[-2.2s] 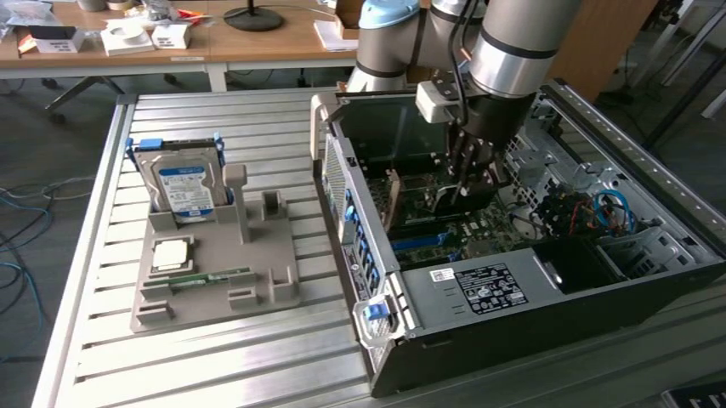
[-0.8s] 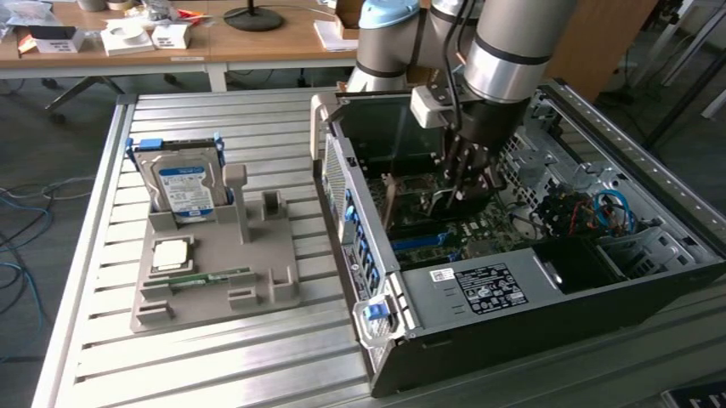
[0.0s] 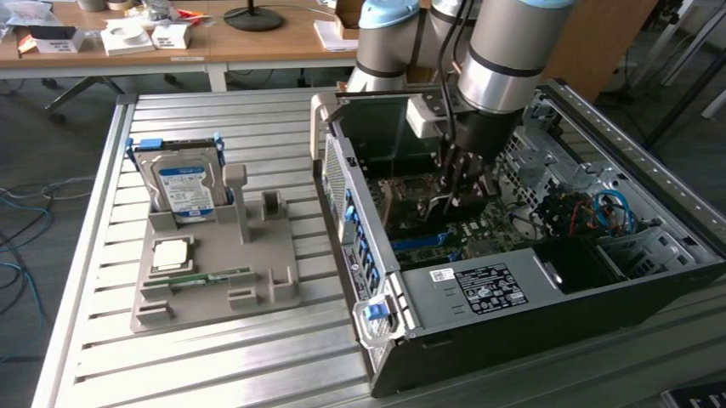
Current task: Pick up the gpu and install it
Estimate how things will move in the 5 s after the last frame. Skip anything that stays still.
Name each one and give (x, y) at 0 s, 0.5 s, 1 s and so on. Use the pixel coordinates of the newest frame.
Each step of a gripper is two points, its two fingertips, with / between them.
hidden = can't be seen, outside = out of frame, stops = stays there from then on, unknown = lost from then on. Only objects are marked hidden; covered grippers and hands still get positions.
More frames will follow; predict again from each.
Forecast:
graphics card: (432, 214) (431, 216) (430, 219) (428, 221) (427, 222) (425, 223) stops
gripper: (422, 220)/(426, 229) (420, 222)/(425, 232) (419, 223)/(423, 232) (417, 225)/(421, 234) (416, 227)/(420, 236) (413, 228)/(417, 238) (413, 229)/(417, 239) (411, 230)/(415, 239) stops

